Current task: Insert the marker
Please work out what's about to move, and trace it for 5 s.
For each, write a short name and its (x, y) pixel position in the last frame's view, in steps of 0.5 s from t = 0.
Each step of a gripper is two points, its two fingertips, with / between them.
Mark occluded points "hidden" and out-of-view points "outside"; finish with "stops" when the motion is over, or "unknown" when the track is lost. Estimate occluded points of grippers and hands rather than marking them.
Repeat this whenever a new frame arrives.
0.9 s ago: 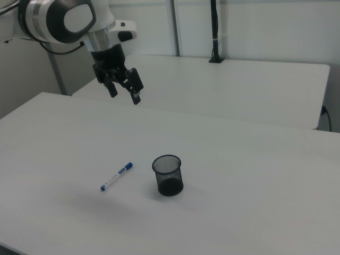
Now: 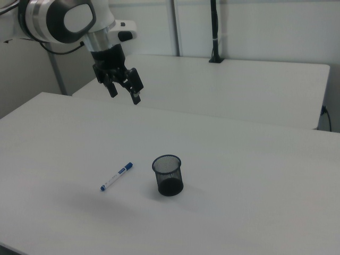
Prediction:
blue and white marker: (117, 177) (117, 177) (117, 177) (117, 177) (117, 177) (117, 177) (130, 161) (144, 145) (156, 132) (163, 141) (169, 150)
gripper: (138, 102)/(117, 96) (136, 110)/(111, 107) (131, 127)/(108, 124) (138, 152)/(119, 147) (138, 169)/(122, 164) (133, 169)/(129, 167) (140, 146)/(137, 144) (157, 118)/(154, 116) (173, 116)/(169, 114) (178, 126)/(174, 125) (179, 133)/(175, 132)

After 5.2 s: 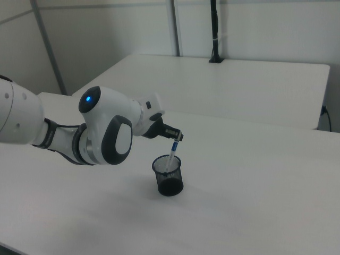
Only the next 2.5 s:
blue and white marker: (172, 154) (168, 166) (168, 169) (169, 170) stops
gripper: (181, 137)/(177, 136) (188, 141)/(178, 138) (191, 132)/(172, 124) (169, 115)/(154, 105) (128, 117)/(114, 107) (131, 110)/(109, 101)

